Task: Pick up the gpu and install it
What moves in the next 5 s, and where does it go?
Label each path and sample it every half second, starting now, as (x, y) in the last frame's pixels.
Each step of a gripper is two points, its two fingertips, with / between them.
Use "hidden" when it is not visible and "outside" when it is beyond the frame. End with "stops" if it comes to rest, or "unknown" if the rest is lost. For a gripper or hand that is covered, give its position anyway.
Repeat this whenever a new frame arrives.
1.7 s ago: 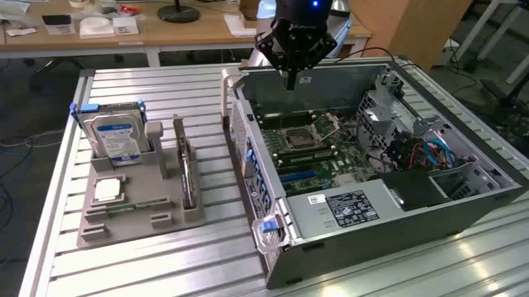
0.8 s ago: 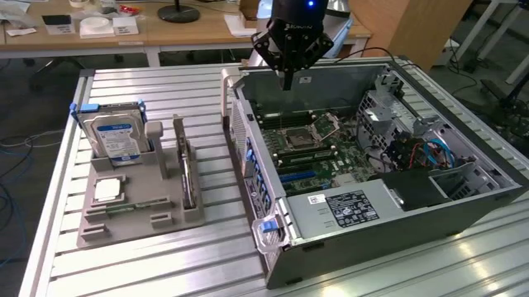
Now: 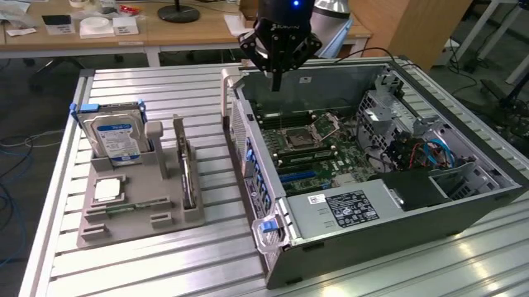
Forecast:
black robot gripper: (274, 91)/(278, 91) (269, 91)/(274, 91) (265, 92)/(269, 92) (261, 92)/(265, 92) (259, 92)/(263, 92) (255, 93)/(259, 93) (251, 94)/(255, 94) (247, 94)/(251, 94) (243, 94)/(247, 94) (239, 95)/(243, 95) (234, 95)/(239, 95)

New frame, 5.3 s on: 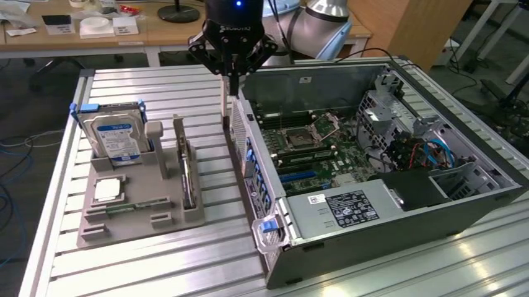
black robot gripper: (231, 96)/(236, 96) (227, 96)/(232, 96) (223, 96)/(228, 96) (220, 96)/(225, 96) (216, 97)/(221, 97) (212, 97)/(217, 97) (207, 98)/(212, 97) (203, 98)/(208, 98) (200, 99)/(204, 98) (196, 99)/(201, 98) (192, 100)/(197, 99)

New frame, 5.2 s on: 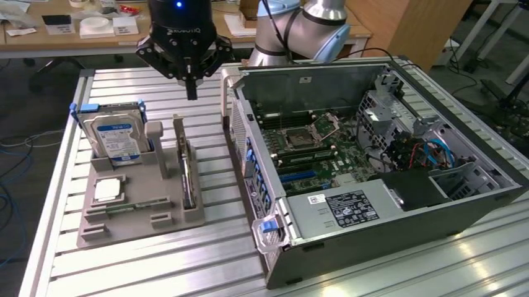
black robot gripper: (190, 100)/(195, 99) (185, 100)/(190, 100) (179, 101)/(184, 100) (174, 102)/(179, 101) (169, 102)/(175, 101) (164, 102)/(170, 102) (159, 103)/(165, 102) (155, 103)/(160, 102) (154, 103)/(161, 102) (152, 103)/(164, 102) (145, 104)/(170, 102)

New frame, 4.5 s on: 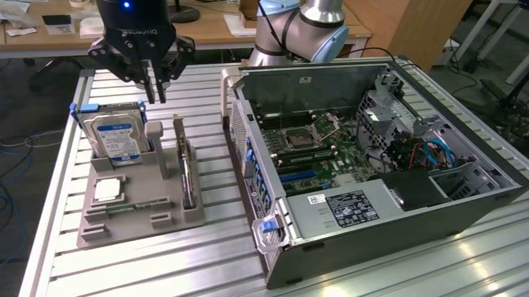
black robot gripper: (152, 103)/(164, 102) (145, 104)/(170, 102) (140, 104)/(175, 101) (137, 105)/(178, 101) (138, 107)/(179, 102) (138, 109)/(180, 105) (140, 113)/(181, 108) (141, 116)/(182, 112) (142, 120)/(182, 116) (142, 123)/(183, 119) (143, 126)/(183, 122)

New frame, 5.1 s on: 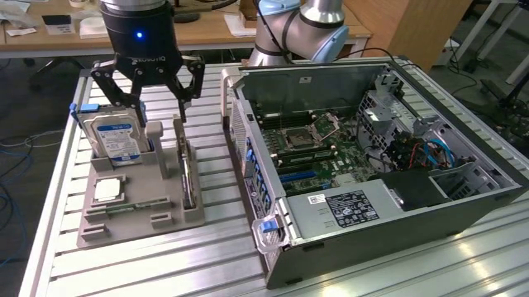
black robot gripper: (143, 127)/(184, 123) (144, 129)/(184, 124) (144, 128)/(184, 123) (144, 128)/(184, 123) (144, 128)/(184, 124) (144, 132)/(183, 127) (144, 137)/(183, 132) (145, 140)/(184, 136) (147, 144)/(185, 140) (149, 148)/(187, 143) (151, 151)/(189, 146)

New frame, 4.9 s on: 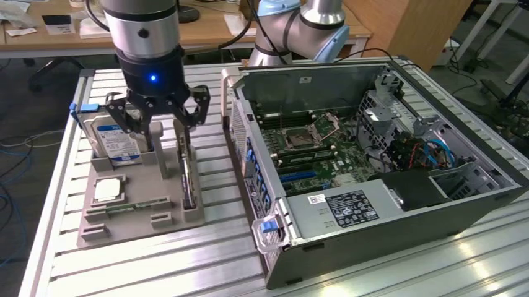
black robot gripper: (151, 150)/(188, 145) (152, 152)/(190, 148) (153, 155)/(190, 150) (154, 157)/(191, 153) (155, 160)/(192, 155) (156, 162)/(192, 157) (158, 164)/(194, 159) (159, 167)/(195, 162) (161, 169)/(196, 164) (162, 171)/(198, 166) (163, 174)/(198, 169)

